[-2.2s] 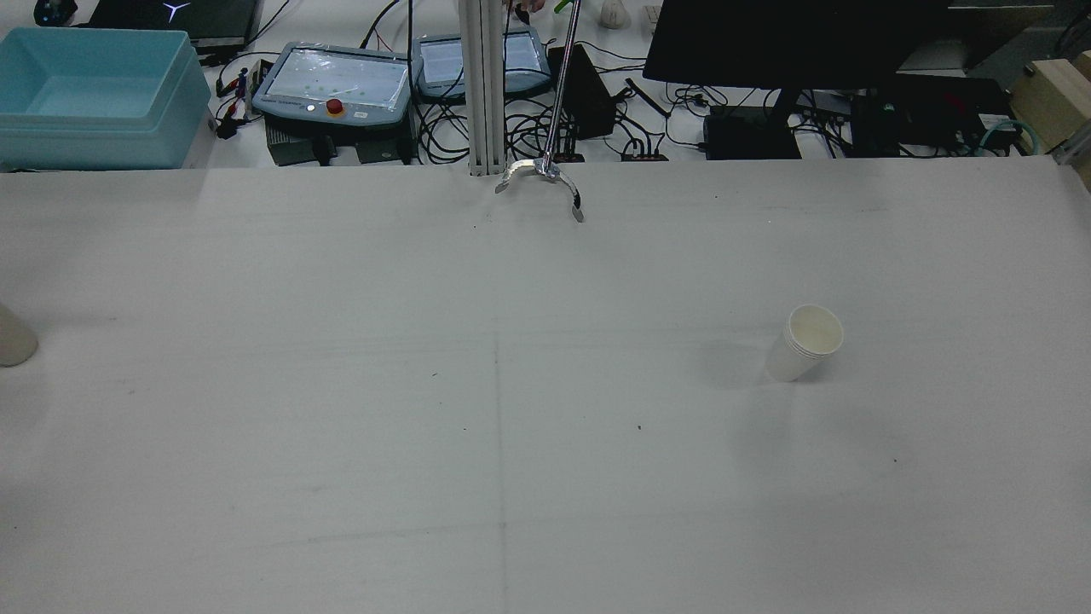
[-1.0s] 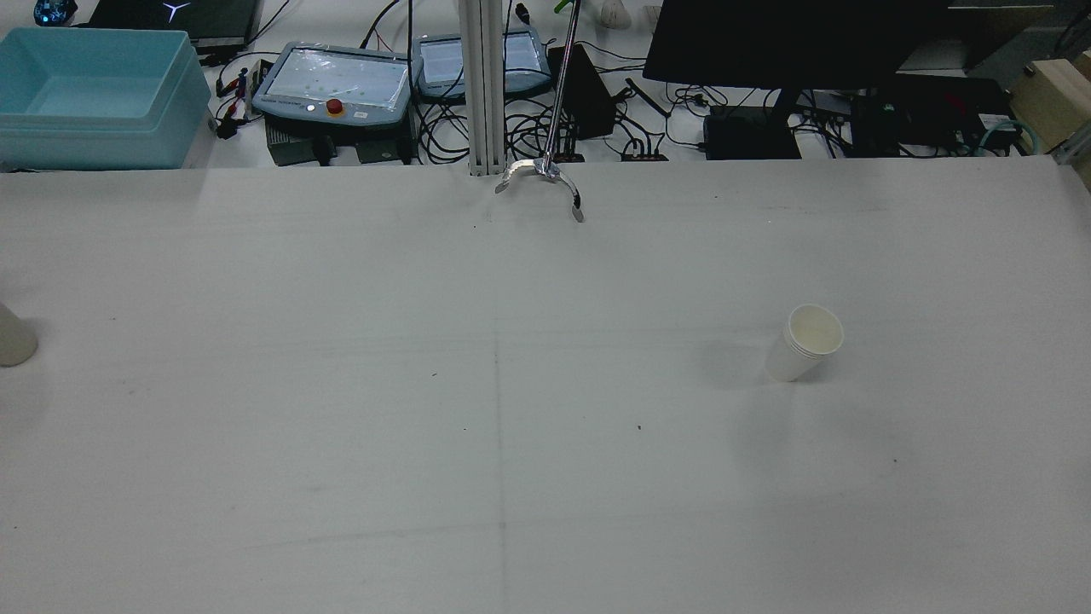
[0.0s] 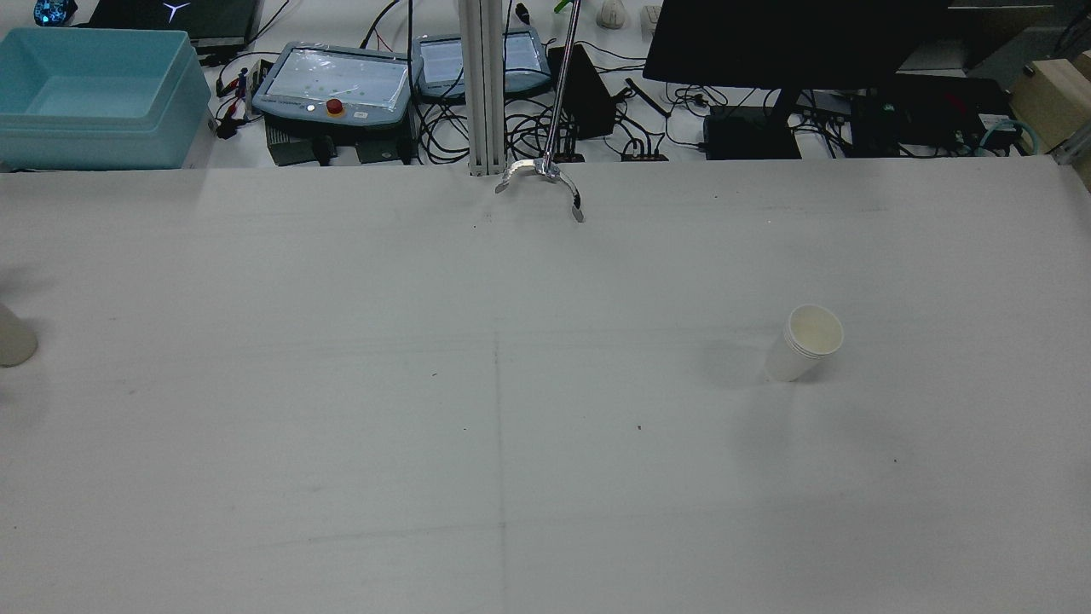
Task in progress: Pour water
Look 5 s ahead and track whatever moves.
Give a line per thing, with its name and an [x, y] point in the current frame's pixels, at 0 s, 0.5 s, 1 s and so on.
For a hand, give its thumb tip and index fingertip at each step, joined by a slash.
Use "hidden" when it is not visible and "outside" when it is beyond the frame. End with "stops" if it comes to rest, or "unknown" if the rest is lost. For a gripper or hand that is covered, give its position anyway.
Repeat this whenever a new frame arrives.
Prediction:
left robot hand: outside outside outside [0, 373]/[7, 254] [1, 373]/[15, 255] [3, 371]/[30, 257] [8, 371]/[41, 263] [17, 372]/[49, 275] [26, 373]/[57, 287] [34, 372]/[47, 308] [29, 347]/[32, 297]

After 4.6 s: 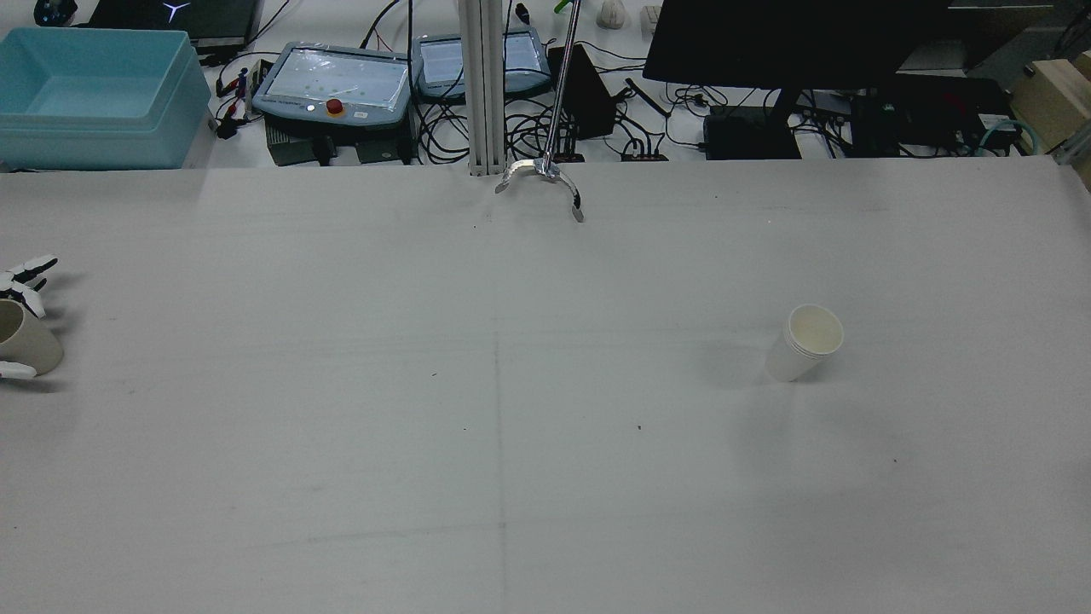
beige cup: [20, 338] [9, 320] [13, 298] [24, 282] stops
left robot hand: [36, 372]/[43, 314] [27, 341]/[29, 293] [34, 315]/[34, 272] [46, 301]/[46, 259] [51, 297]/[52, 257] stops
right robot hand: outside outside outside outside [936, 252]/[914, 165] [903, 270]/[885, 181] [856, 309]/[849, 219] [834, 338]/[835, 248] [826, 350]/[831, 259] [810, 359]/[819, 268] [784, 354]/[790, 269]

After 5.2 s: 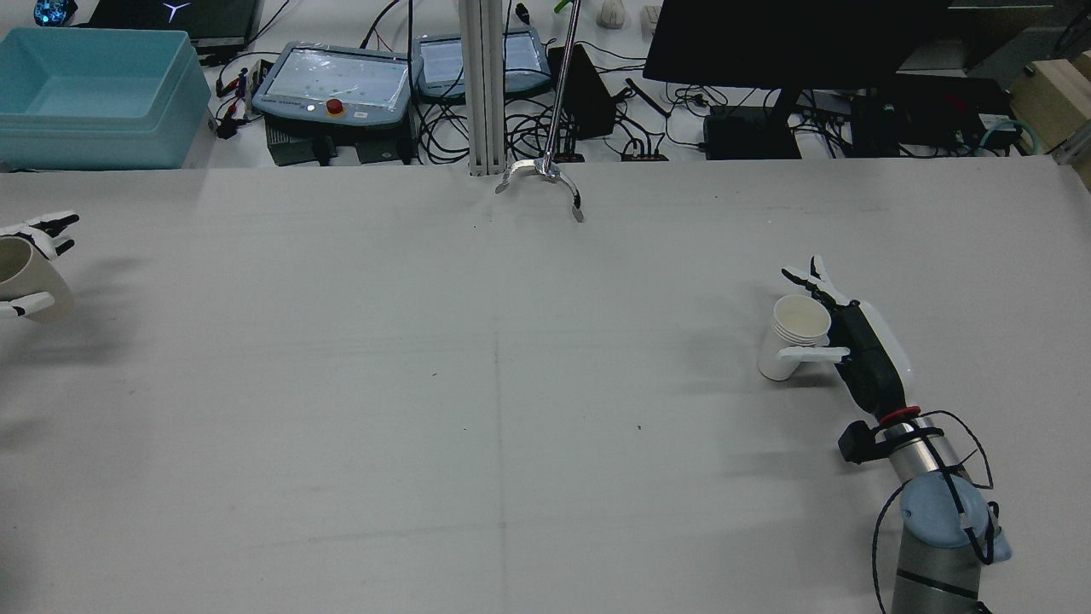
beige cup: [29, 278] [25, 282] [20, 287] [16, 291] [6, 304] [1, 314] [98, 317] [297, 316] [431, 333] [478, 345] [506, 355]
white paper cup: [791, 338] [784, 338] [774, 341] [767, 341] [761, 341] [761, 333] [788, 298] [833, 246] [828, 209] [754, 217] [651, 319]
left robot hand: [53, 298]/[56, 258] [48, 301]/[49, 260] [44, 306]/[44, 265] [37, 310]/[39, 268] [19, 322]/[22, 279] [10, 331]/[13, 286] [110, 336]/[116, 292] [317, 344]/[328, 299] [453, 366]/[468, 322] [498, 383]/[514, 339] [527, 397]/[544, 353]
right robot hand: [779, 353]/[782, 269] [764, 356]/[756, 295] [749, 362]/[746, 320] [741, 360]/[738, 316] [737, 354]/[732, 313] [738, 339]/[732, 303] [762, 299]/[758, 268] [806, 246]/[801, 214] [789, 220]/[793, 173] [727, 222]/[738, 135] [699, 244]/[701, 113]

